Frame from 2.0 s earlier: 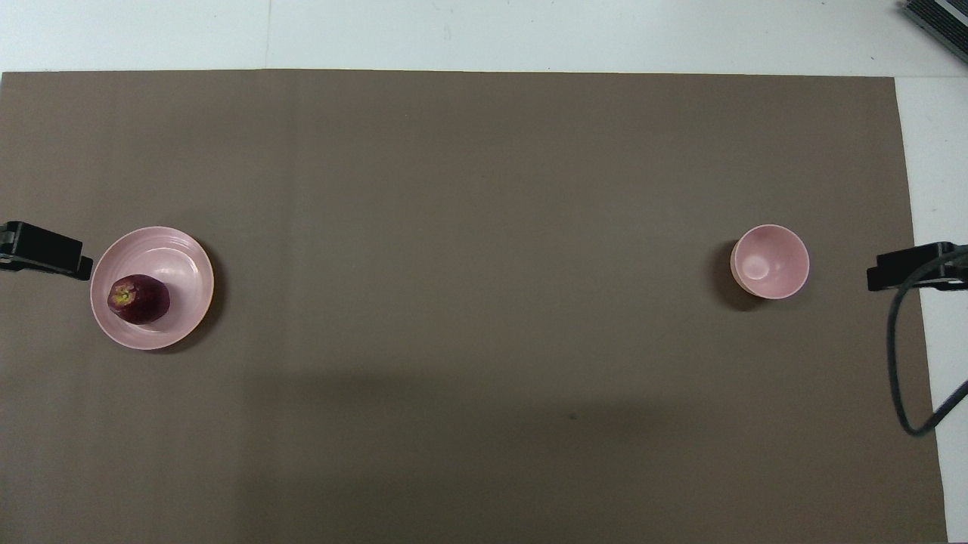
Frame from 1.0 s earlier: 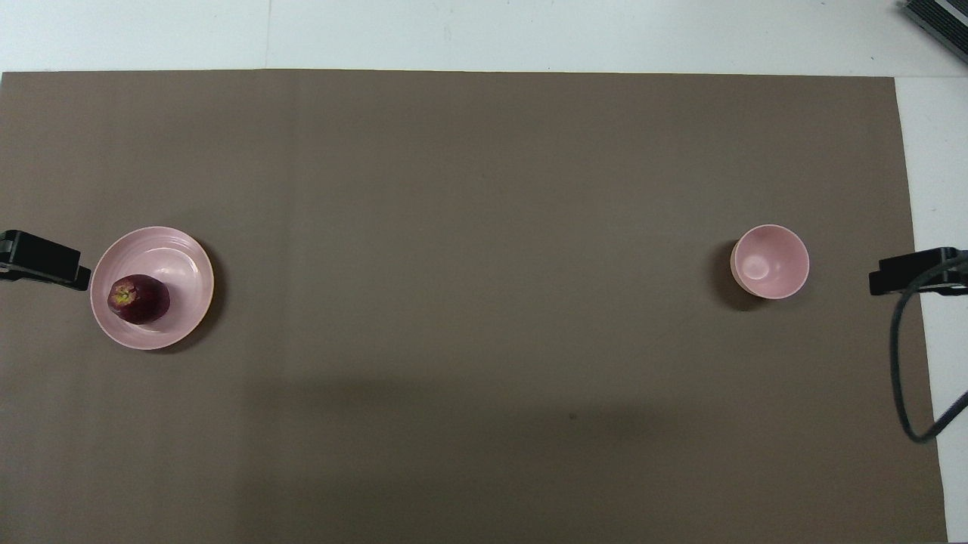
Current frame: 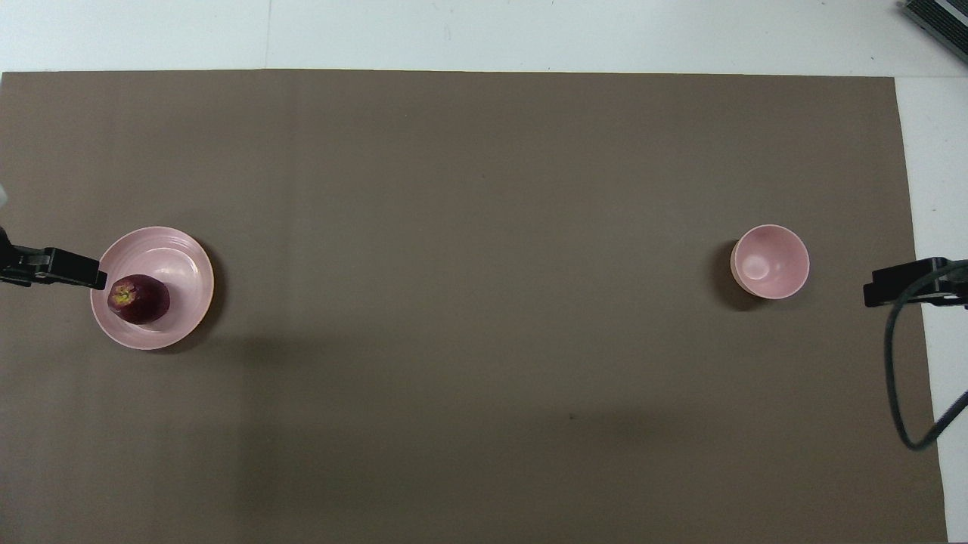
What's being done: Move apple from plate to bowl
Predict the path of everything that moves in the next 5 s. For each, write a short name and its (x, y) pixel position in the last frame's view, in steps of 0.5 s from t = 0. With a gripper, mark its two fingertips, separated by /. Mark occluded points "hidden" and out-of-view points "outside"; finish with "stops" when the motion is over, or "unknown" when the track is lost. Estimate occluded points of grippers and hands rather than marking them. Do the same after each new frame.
dark red apple: (138, 299) (138, 299) (138, 299) (139, 290) (145, 258) (178, 207) (228, 183) (358, 222) (419, 243) (455, 262) (508, 277)
robot's left gripper: (96, 279)/(26, 277) (140, 288)/(82, 286) (164, 303)/(111, 302) (163, 301)/(120, 299) (169, 269)/(123, 265) (206, 217)/(156, 205) (269, 201)/(219, 182) (383, 232)/(335, 220) (454, 243)/(405, 251) (514, 254)/(471, 293) (555, 250)/(524, 307)
robot's right gripper: (958, 298)/(870, 295) (952, 300)/(865, 298) (952, 300)/(865, 298) (951, 300)/(864, 298) (948, 301)/(862, 299) (868, 284)/(799, 292) (745, 262)/(693, 270) (674, 250)/(628, 253) (653, 244)/(615, 240) (627, 247)/(596, 242) (612, 243)/(585, 245)

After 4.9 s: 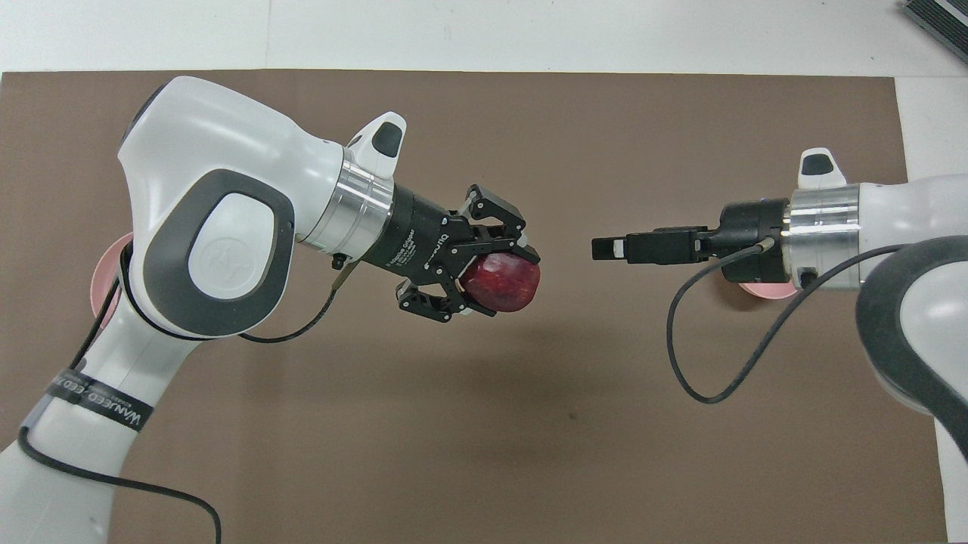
dark red apple: (501, 278) (529, 275) (589, 261) (600, 260) (599, 263) (602, 270) (641, 269) (659, 266) (760, 251) (786, 236) (778, 238)
robot's left gripper: (545, 252)/(511, 307) (588, 239)/(564, 301) (614, 228)/(594, 294) (627, 225)/(609, 292) (627, 224)/(608, 295) (604, 227)/(571, 301) (530, 201)/(496, 267) (448, 183)/(409, 238) (356, 180)/(302, 211) (273, 191)/(210, 192) (199, 214)/(128, 200)
robot's right gripper: (619, 246)/(589, 250) (600, 239)/(583, 231) (598, 257)/(584, 250) (602, 264)/(591, 258) (601, 265)/(590, 258) (600, 273)/(586, 266) (660, 268)/(635, 271) (733, 264)/(695, 282) (783, 237)/(740, 269) (800, 215)/(760, 253) (787, 221)/(749, 258)

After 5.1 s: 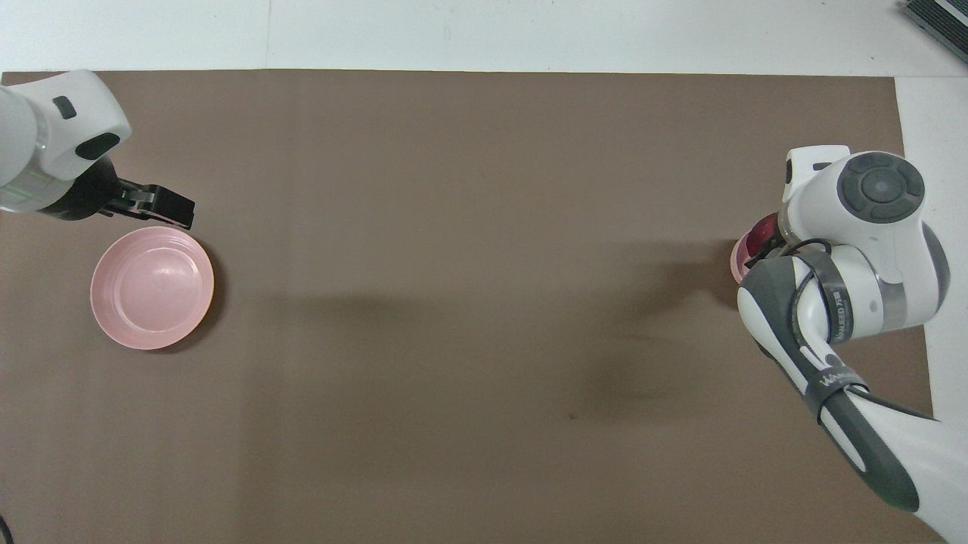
robot's left gripper: (184, 218)/(111, 206) (159, 239)/(77, 229) (152, 241)/(69, 232) (138, 243)/(54, 237) (130, 254)/(44, 248) (115, 254)/(26, 248) (103, 254)/(14, 250) (103, 254)/(14, 250) (103, 254)/(14, 251) (102, 250)/(15, 249) (92, 252)/(4, 252)
robot's right gripper: (785, 221)/(747, 257) (774, 225)/(737, 260) (772, 230)/(735, 265) (775, 238)/(738, 272) (774, 243)/(737, 277) (775, 240)/(734, 275) (793, 234)/(746, 268) (821, 221)/(763, 249) (886, 256)/(811, 261) outside/(888, 273) outside/(889, 289)

